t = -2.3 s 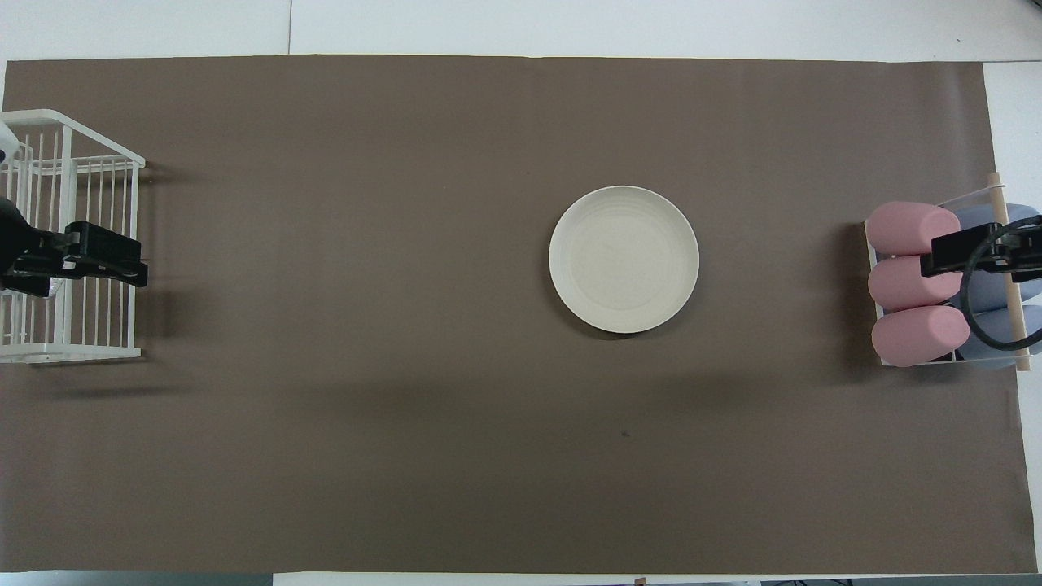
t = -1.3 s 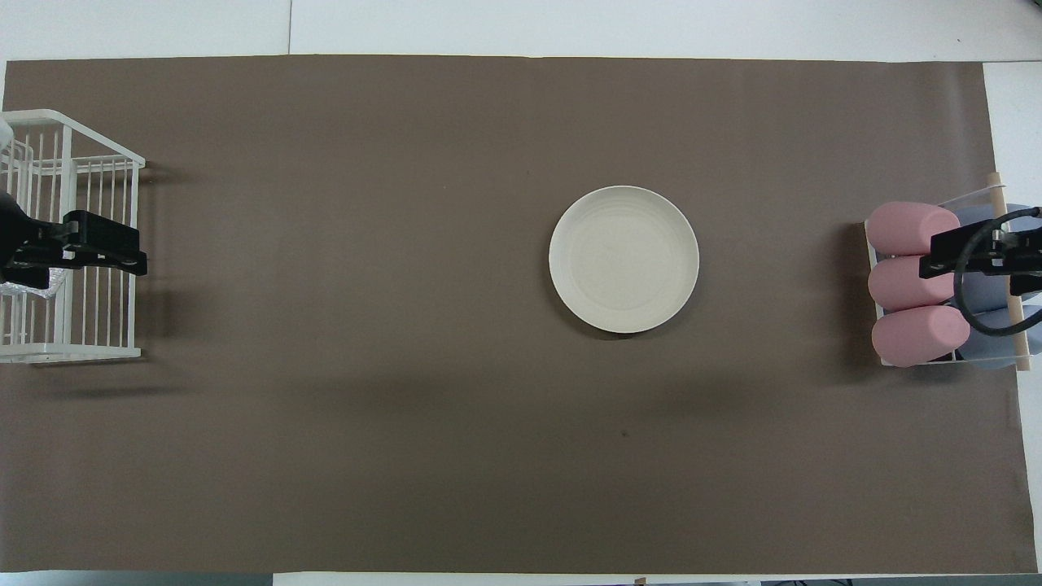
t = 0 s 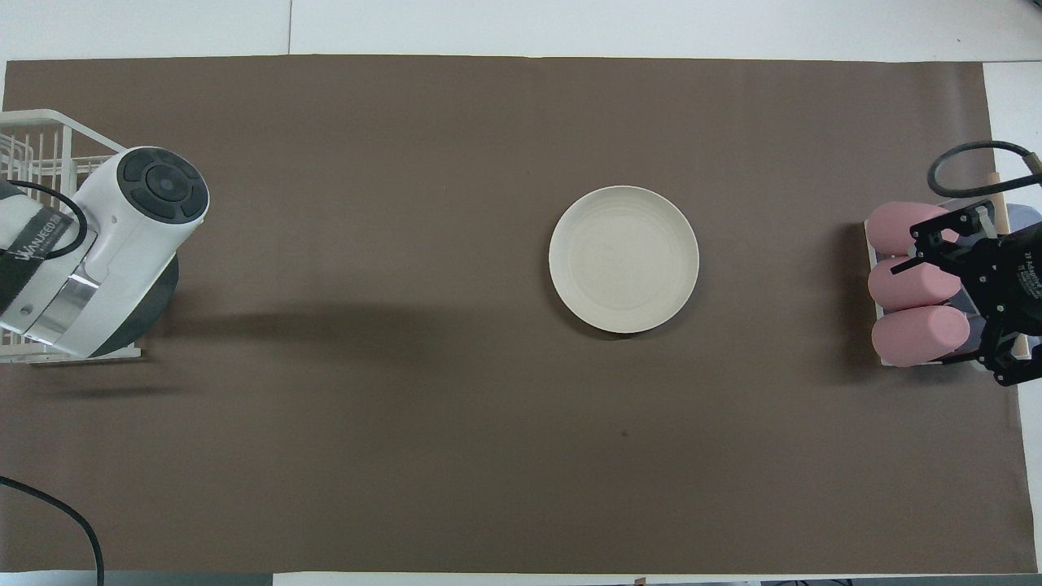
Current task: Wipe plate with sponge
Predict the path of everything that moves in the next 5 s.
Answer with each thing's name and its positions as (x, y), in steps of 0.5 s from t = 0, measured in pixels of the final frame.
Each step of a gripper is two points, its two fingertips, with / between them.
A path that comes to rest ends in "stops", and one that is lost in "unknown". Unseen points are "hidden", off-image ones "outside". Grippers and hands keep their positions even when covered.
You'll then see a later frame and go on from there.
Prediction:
silver mesh sponge: hidden hidden hidden hidden (134, 263) (259, 266) (358, 291) (459, 333) (496, 348) (504, 354) (508, 358)
robot's left gripper: (104, 279)/(15, 263) (79, 279)/(2, 267) (43, 273)/(41, 272) (50, 256)/(47, 255) (143, 249)/(141, 249) (232, 243)/(230, 244) (326, 275)/(325, 276) (423, 330)/(423, 331) (467, 342)/(466, 343) (469, 348)/(468, 349) (469, 352)/(469, 353)
robot's right gripper: (947, 352)/(900, 270) (877, 365)/(840, 278) (844, 374)/(810, 286) (847, 374)/(810, 287) (861, 370)/(823, 283) (858, 371)/(820, 284) (825, 382)/(788, 294) (791, 383)/(759, 293) (699, 396)/(678, 302) (618, 411)/(604, 319) (560, 421)/(550, 335)

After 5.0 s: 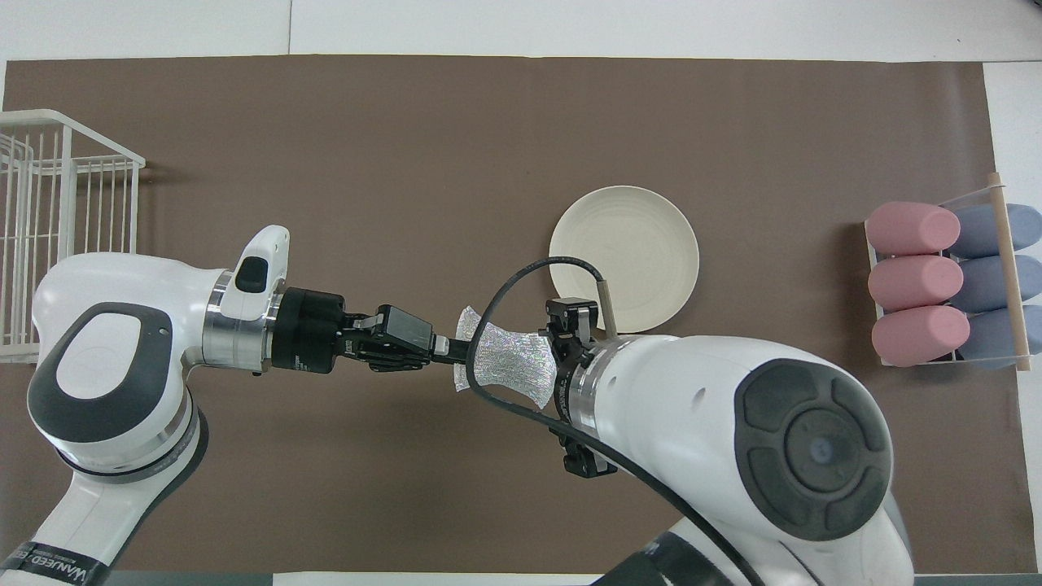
silver mesh sponge: (508, 358) (506, 364) (498, 367) (493, 373) (491, 378) (492, 382) (512, 361) (587, 299) (598, 292) (609, 287) (637, 274)
robot's left gripper: (469, 352)/(469, 353) (469, 360)/(469, 361) (459, 363)/(459, 363) (461, 371)/(461, 371) (461, 372)/(461, 373) (459, 377)/(454, 384) (433, 376)/(411, 392) (422, 382)/(393, 393) (419, 383)/(388, 393) stops
robot's right gripper: (560, 420)/(550, 334) (538, 421)/(532, 338) (524, 410)/(522, 346) (499, 387)/(498, 379) (499, 385)/(498, 381) (498, 387)/(498, 383) (526, 363)/(525, 360) (612, 284)/(610, 281) (612, 289)/(610, 287) (617, 284)/(616, 282) (646, 268)/(645, 266)

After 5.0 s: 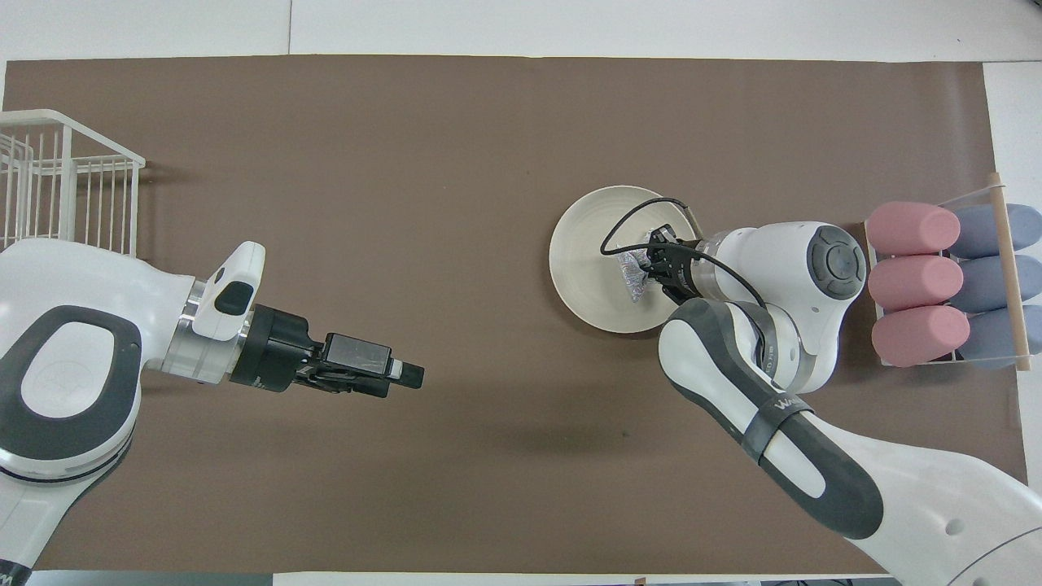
silver mesh sponge: (638, 273) (602, 282) (608, 274) (617, 267) (584, 284) (597, 290) (586, 311) (562, 340) (567, 369) (560, 387) (560, 387)
robot's left gripper: (418, 377)/(386, 387) (418, 376)/(386, 387) (414, 375)/(380, 385) (414, 375)/(380, 385) (414, 371)/(379, 382) (413, 365)/(378, 378) (407, 337)/(372, 359) (404, 321)/(369, 348) (415, 272)/(387, 319) (473, 284)/(436, 334) (524, 318)/(483, 363)
robot's right gripper: (647, 268)/(645, 266) (601, 283)/(600, 281) (616, 268)/(615, 265) (635, 260)/(634, 258) (590, 282)/(589, 280) (606, 292)/(605, 289) (617, 295)/(616, 292) (583, 341)/(581, 337) (596, 374)/(594, 370) (586, 393)/(585, 389) (586, 393)/(585, 389)

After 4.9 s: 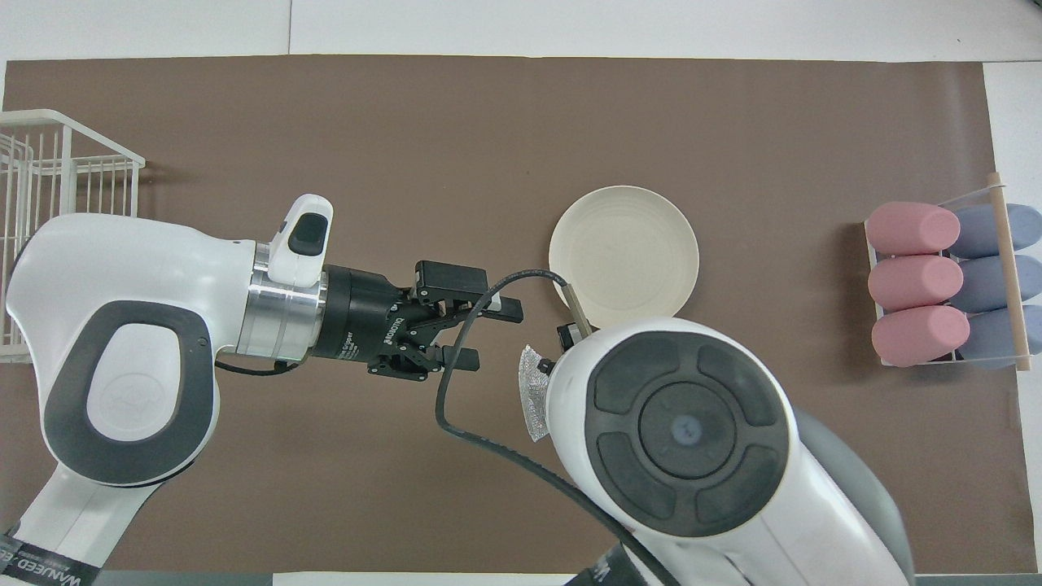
silver mesh sponge: (560, 387) (560, 387) (560, 387) (560, 387) (560, 387) (559, 384) (525, 368) (386, 339) (212, 324) (90, 296) hidden
robot's left gripper: (518, 311)/(477, 357) (536, 336)/(498, 373) (531, 355)/(522, 363) (545, 363)/(530, 377) (550, 371)/(537, 381) (546, 376)/(543, 378) (511, 352)/(509, 354) (361, 324)/(358, 326) (198, 305)/(194, 307) (54, 258)/(49, 259) (6, 225)/(2, 224)
robot's right gripper: (586, 393)/(585, 389) (586, 393)/(585, 389) (586, 393)/(585, 389) (587, 392)/(586, 389) (587, 392)/(586, 389) (588, 394)/(585, 386) (733, 402)/(673, 344) (931, 331)/(840, 298) (959, 279)/(868, 272) (965, 250)/(877, 250) (987, 260)/(898, 262)

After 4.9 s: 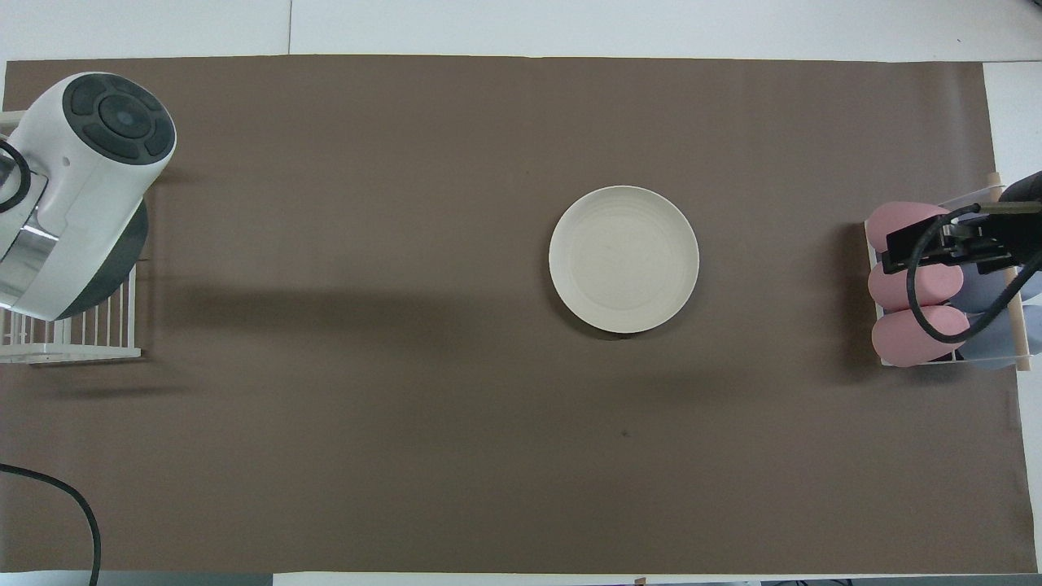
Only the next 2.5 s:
robot's left gripper: (11, 222)/(6, 222) (17, 233)/(13, 233) (38, 232)/(34, 233) (76, 224)/(9, 229) (106, 215)/(18, 228) (116, 214)/(25, 235)
robot's right gripper: (980, 261)/(891, 262) (998, 260)/(909, 262) stops

